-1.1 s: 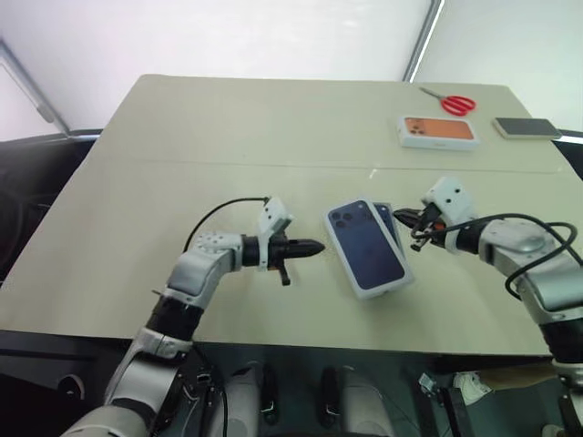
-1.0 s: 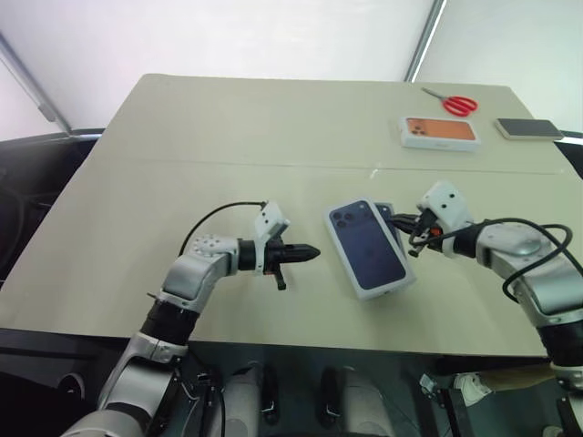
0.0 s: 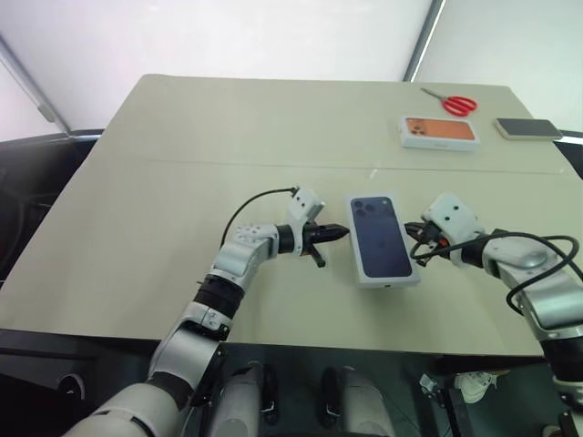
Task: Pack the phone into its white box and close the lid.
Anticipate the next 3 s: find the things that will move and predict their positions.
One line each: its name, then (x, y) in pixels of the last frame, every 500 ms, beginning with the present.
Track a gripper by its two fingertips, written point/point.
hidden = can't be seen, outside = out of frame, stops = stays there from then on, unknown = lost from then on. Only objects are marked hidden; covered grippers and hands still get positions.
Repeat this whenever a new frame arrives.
left gripper: (350, 230)/(348, 229) (351, 213)/(348, 211) (349, 191)/(347, 189) (358, 205)/(355, 203) (365, 248)/(363, 245) (346, 235)/(336, 222) (278, 217)/(258, 197)
right gripper: (399, 227)/(401, 224) (402, 214)/(404, 212) (406, 197)/(408, 195) (395, 209)/(397, 206) (386, 247)/(389, 244) (373, 243)/(383, 231) (368, 229)/(387, 199)

